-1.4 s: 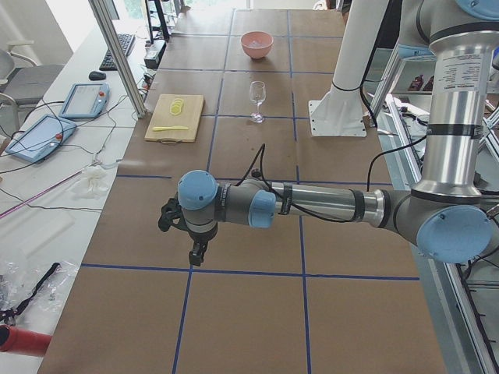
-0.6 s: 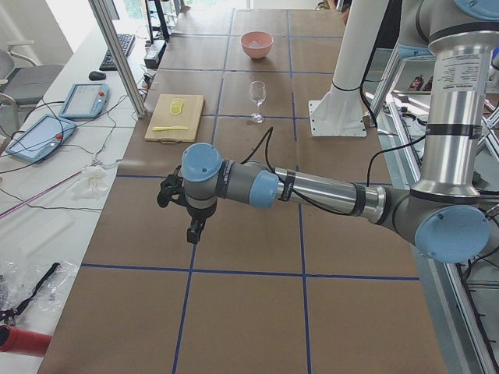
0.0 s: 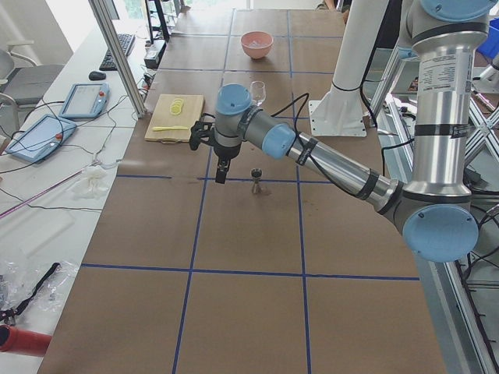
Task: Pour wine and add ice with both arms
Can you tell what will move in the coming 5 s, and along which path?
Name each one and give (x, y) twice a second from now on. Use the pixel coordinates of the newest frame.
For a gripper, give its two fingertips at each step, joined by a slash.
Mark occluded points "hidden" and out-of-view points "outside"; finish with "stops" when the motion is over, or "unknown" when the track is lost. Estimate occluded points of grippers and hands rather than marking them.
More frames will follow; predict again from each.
robot's left gripper: (221, 183)/(227, 161) (245, 163)/(248, 142) (256, 166)/(257, 145) (269, 173)/(268, 153) (276, 176)/(273, 160) (270, 182)/(268, 165) (263, 186)/(261, 169) (260, 186)/(258, 170) (257, 190)/(255, 173) (255, 190)/(253, 175) (251, 188)/(250, 178)

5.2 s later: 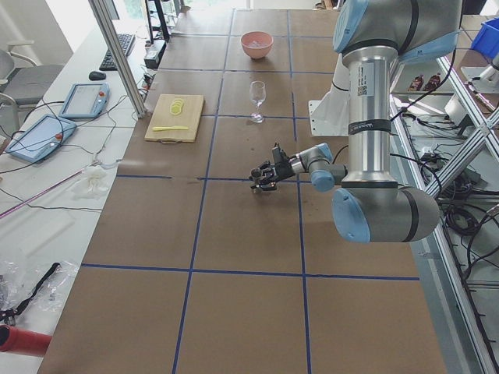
steel jigger: (257, 181) (255, 177) (252, 173) (246, 156) (241, 139) (235, 122) (235, 104) (238, 93) (243, 87) (248, 83) (251, 84)
robot's left gripper: (251, 187)/(250, 179) (250, 186)/(249, 181) (247, 179)/(246, 174) (237, 171)/(236, 166) (229, 150)/(229, 146) (227, 127)/(228, 123) (227, 108)/(228, 104) (229, 95)/(230, 92) (233, 89)/(235, 87) (241, 85)/(242, 84) (243, 86)/(245, 85)
robot's right gripper: outside outside outside outside outside outside outside outside (249, 7)/(250, 2) (253, 19)/(255, 13) (254, 22)/(256, 16)

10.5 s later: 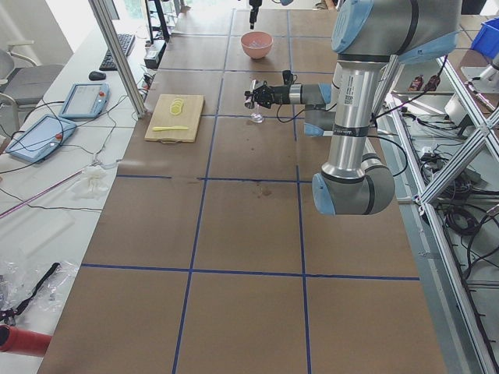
steel jigger: (252, 94) (251, 104) (249, 113) (248, 122) (248, 124) (248, 125) (248, 128) (247, 132) (248, 139) (248, 148) (249, 156)
robot's left gripper: (245, 95)/(246, 99) (240, 106)/(241, 109) (240, 115)/(241, 119) (240, 121)/(241, 124) (240, 122)/(241, 125) (240, 123)/(241, 126) (240, 123)/(241, 127) (240, 129)/(241, 132) (240, 141)/(241, 143) (240, 152)/(241, 151) (240, 158)/(242, 156)
robot's right gripper: (254, 32)/(256, 26) (255, 38)/(256, 32) (255, 44)/(257, 37) (255, 47)/(256, 40) (254, 49)/(255, 43) (254, 49)/(255, 45) (255, 47)/(255, 45) (253, 40)/(253, 38) (250, 31)/(251, 29) (249, 27)/(250, 25) (248, 25)/(248, 23)

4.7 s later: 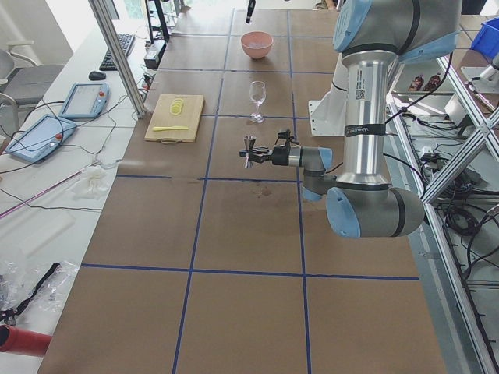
steel jigger: (249, 153) (249, 159) (249, 166) (249, 171) (249, 173) (249, 174) stops
robot's left gripper: (240, 154)/(241, 152) (241, 163)/(242, 160) (242, 169)/(243, 165) (242, 175)/(243, 171) (242, 179)/(243, 175) (243, 178)/(244, 174) (244, 175)/(245, 171) (244, 176)/(245, 172) (244, 177)/(245, 171) (245, 178)/(247, 170) (247, 181)/(251, 165)

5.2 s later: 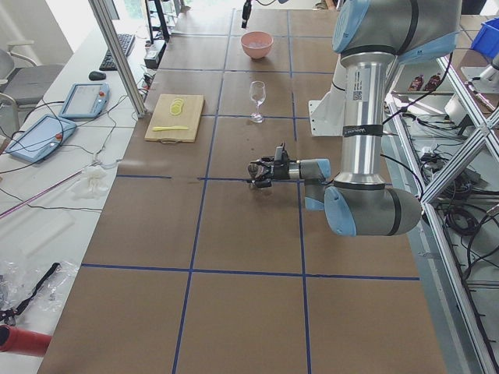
robot's left gripper: (247, 180)/(251, 165) (248, 182)/(253, 166) (253, 183)/(259, 168) (263, 186)/(271, 170) (279, 187)/(289, 170) (290, 175)/(299, 158) (293, 162)/(301, 144) (290, 158)/(296, 139) (289, 157)/(296, 137) (287, 149)/(293, 130) (269, 147)/(278, 129)
robot's right gripper: (245, 31)/(245, 30) (245, 33)/(246, 33) (248, 39)/(248, 39) (249, 45)/(250, 45) (250, 53)/(251, 53) (249, 67)/(249, 67) (249, 78)/(250, 78) (253, 82)/(253, 81) (254, 82)/(254, 81) (257, 79)/(259, 76) (251, 71)/(254, 68)

